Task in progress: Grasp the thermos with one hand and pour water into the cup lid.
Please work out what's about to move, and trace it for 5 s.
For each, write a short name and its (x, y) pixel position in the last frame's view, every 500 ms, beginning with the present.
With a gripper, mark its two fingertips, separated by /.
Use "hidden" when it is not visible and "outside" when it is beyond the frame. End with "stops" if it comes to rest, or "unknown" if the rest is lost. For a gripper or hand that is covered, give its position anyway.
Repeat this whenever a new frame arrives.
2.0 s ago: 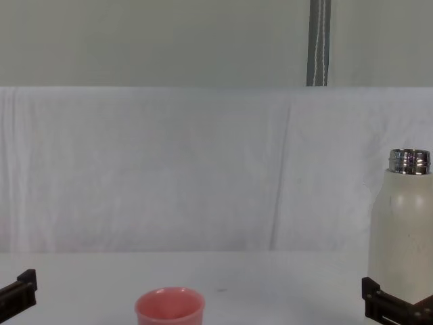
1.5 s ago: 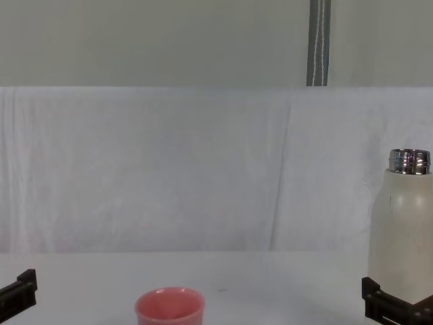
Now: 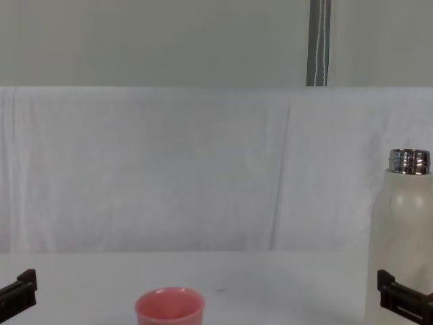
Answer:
cream thermos bottle: (403, 250) (403, 250) (403, 250) (401, 250) (398, 249) (396, 248) (396, 248) (390, 234) (373, 210) (350, 189) (322, 197)
robot's right gripper: (379, 269)/outside (378, 256)/outside (383, 255)/outside (375, 253)/outside (366, 248)/(423, 246) (359, 246)/(415, 243) (361, 247)/(414, 243) (359, 242)/(412, 238) (337, 208)/(387, 194) (319, 194)/(363, 160) (292, 218)/(326, 170)

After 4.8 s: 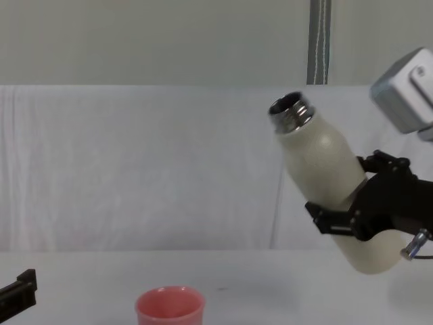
cream thermos bottle: (337, 187) (300, 212) (282, 233) (275, 251) (271, 261) (274, 250) (273, 246) (271, 246) (271, 245) stops
robot's right gripper: (305, 203)/(345, 162) (274, 236)/(300, 181) (264, 264)/(281, 203) (260, 282)/(272, 220) (260, 290)/(266, 227) (264, 279)/(269, 217) (264, 274)/(268, 212) (263, 274)/(265, 211) (263, 274)/(265, 211) (262, 271)/(264, 209) (263, 269)/(265, 207)

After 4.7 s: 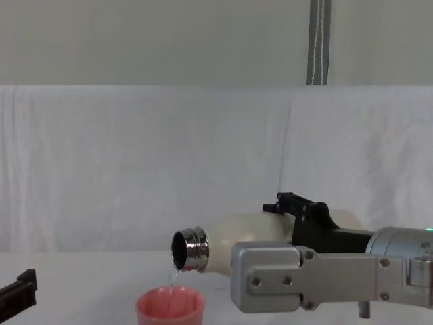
cream thermos bottle: (270, 243) (270, 242) (272, 241) (273, 240) (275, 239) (274, 234) (273, 229) (287, 222) (319, 214) (356, 208) (379, 211)
robot's right gripper: (263, 270)/(265, 208) (264, 269)/(265, 207) (265, 270)/(266, 208) (267, 269)/(268, 207) (266, 266)/(271, 204) (258, 257)/(276, 198) (257, 256)/(276, 197) (267, 249)/(290, 193) (292, 229)/(326, 181) (326, 218)/(371, 186) (348, 210)/(398, 194)

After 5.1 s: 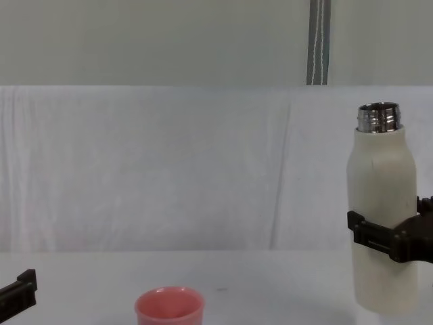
cream thermos bottle: (383, 211) (384, 225) (380, 241) (378, 244) (379, 246) stops
robot's right gripper: (349, 212)/(400, 197) (350, 224)/(400, 215) (346, 240)/(396, 232) (344, 242)/(394, 235) (345, 243)/(395, 237) (345, 245)/(395, 239) (346, 246)/(395, 239) (344, 246)/(397, 239) (346, 246)/(399, 240) (350, 244)/(403, 237) (357, 244)/(411, 237)

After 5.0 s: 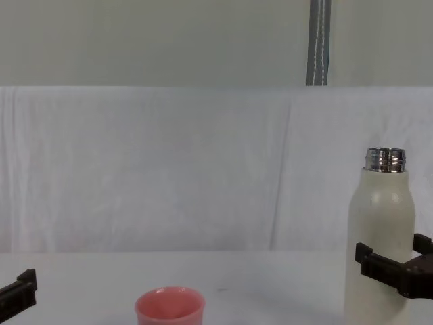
robot's right gripper: (357, 244)/(411, 237) (365, 245)/(422, 238) (346, 270)/(403, 259) (307, 302)/(366, 288) (293, 315)/(351, 299) (299, 319)/(357, 304) (304, 322)/(362, 307) stops

